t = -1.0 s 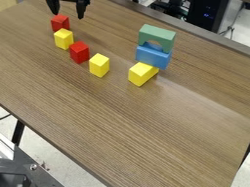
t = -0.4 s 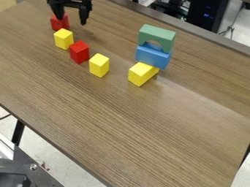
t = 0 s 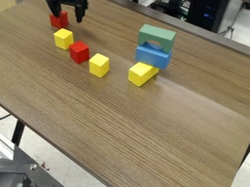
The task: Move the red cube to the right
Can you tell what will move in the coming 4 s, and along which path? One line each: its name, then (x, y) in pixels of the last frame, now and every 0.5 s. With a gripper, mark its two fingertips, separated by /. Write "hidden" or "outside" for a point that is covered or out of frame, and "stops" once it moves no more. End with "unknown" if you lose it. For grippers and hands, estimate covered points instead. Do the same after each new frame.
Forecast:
red cube: (59, 20) (59, 17) (58, 17) (53, 17) (51, 16) (57, 10) (67, 6) (67, 20) (69, 25)
robot gripper: (57, 17)/(79, 22) (47, 8)/(69, 13) (46, 7)/(67, 12) (42, 11)/(61, 16) (46, 11)/(58, 15) (53, 4)/(65, 8) (63, 0)/(75, 4) (63, 14)/(75, 19) (61, 18)/(77, 23)

